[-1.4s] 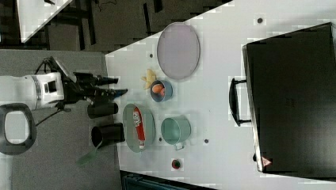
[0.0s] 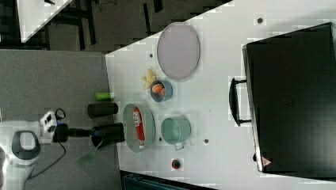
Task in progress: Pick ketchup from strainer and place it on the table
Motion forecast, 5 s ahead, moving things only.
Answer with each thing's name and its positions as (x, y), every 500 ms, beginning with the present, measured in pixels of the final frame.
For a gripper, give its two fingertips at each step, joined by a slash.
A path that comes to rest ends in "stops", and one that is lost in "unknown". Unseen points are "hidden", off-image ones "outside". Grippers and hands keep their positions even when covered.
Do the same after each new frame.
red ketchup bottle: (139, 126) (139, 126) (139, 126) (139, 126) (132, 125) (122, 125) (111, 117) (117, 103) (161, 79) (175, 91) (188, 103)
black robot gripper: (107, 135)/(102, 132) (114, 128)/(105, 129) (135, 125)/(125, 126) (141, 124)/(133, 125) (137, 124)/(129, 125) (130, 125)/(122, 126) (119, 117)/(111, 118) (126, 104)/(117, 105) (170, 83)/(160, 85) (184, 95)/(174, 96) (198, 106)/(188, 107)

